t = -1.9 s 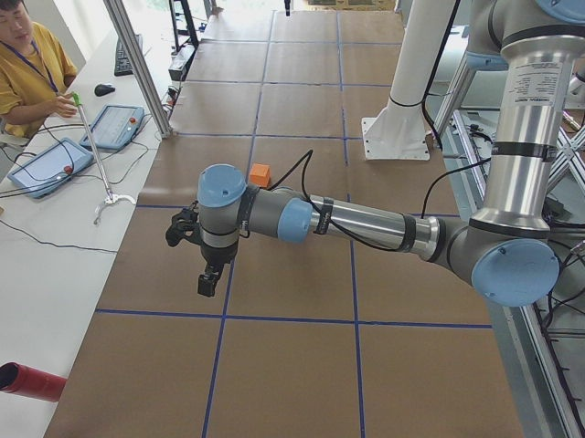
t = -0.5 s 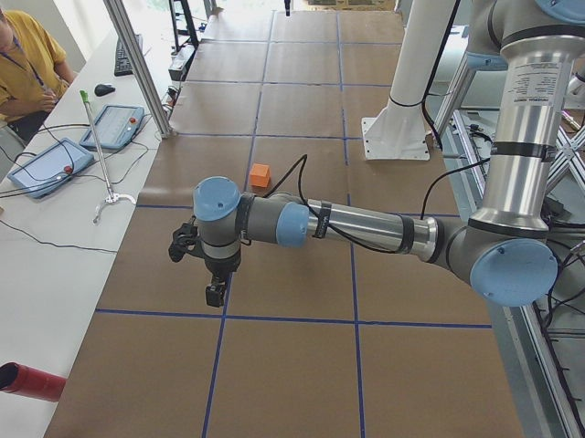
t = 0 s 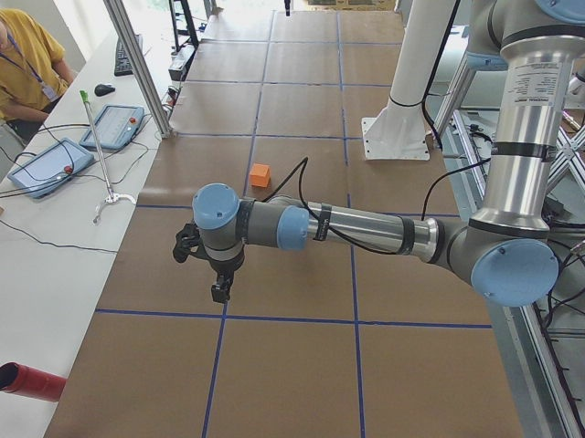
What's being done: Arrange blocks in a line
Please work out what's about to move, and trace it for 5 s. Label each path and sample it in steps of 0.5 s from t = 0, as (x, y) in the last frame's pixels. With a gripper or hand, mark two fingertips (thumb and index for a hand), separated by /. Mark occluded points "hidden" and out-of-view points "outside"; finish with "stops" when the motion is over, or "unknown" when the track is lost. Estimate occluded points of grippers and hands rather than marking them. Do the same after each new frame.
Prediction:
orange cube: (260, 175) (260, 175) (260, 175) (260, 175) (260, 175) (260, 175) (260, 175) (260, 175) (258, 175) (250, 175) (248, 184)
left gripper: (219, 302)/(224, 289) (227, 261)/(230, 251) (236, 224)/(238, 215) (245, 187)/(246, 179) (251, 170)/(252, 162) (252, 174)/(254, 166) (254, 179)/(256, 170) (256, 181)/(258, 172) (255, 182)/(257, 174) (248, 181)/(249, 174) (245, 190)/(247, 183)
human hand on the left: outside outside outside outside (15, 66)/(21, 71) (18, 74)/(23, 80) (35, 107)/(39, 116) (42, 115)/(43, 125) (44, 115)/(45, 124) (48, 108)/(51, 116) outside
human hand on the right: outside outside outside outside outside (4, 80)/(2, 90) (19, 104)/(20, 115) (27, 110)/(26, 120) (33, 111)/(30, 120) (37, 108)/(33, 116) outside

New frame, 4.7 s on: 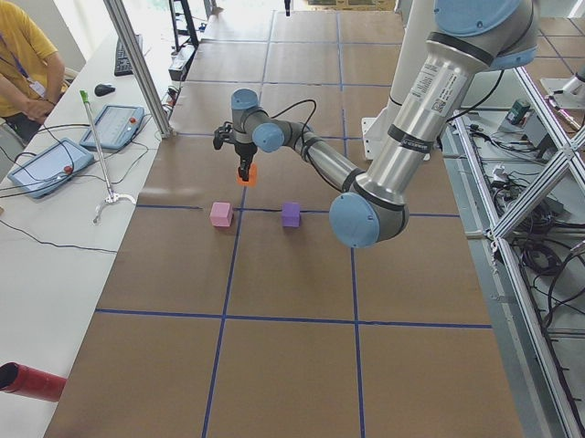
orange cube: (247, 175) (249, 191) (251, 206) (252, 212) stops
left gripper: (244, 181)/(246, 173) (246, 198)/(248, 190) (248, 213)/(250, 205) (248, 219)/(250, 211) (250, 221)/(252, 212) (252, 222)/(254, 213) (252, 223)/(254, 212) (249, 220)/(251, 209) (241, 213)/(244, 203) (233, 220)/(236, 210) (223, 243)/(227, 232)
human hand on the left: (49, 105)/(53, 112) outside outside (66, 91)/(71, 94) (65, 91)/(70, 95) (64, 92)/(69, 96) (64, 92)/(69, 96) (65, 89)/(70, 93) (66, 79)/(73, 83) (64, 85)/(70, 88) (63, 88)/(69, 92)
human hand on the right: (38, 107)/(35, 115) outside outside outside outside (60, 88)/(57, 95) (60, 88)/(57, 95) (60, 88)/(57, 95) outside outside (58, 86)/(55, 92)

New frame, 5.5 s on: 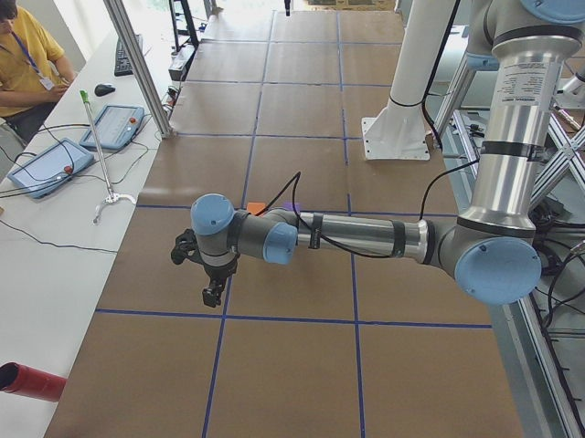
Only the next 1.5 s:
left gripper: (210, 307)/(216, 293) (212, 313)/(217, 300) (214, 320)/(218, 306) (215, 325)/(219, 311)

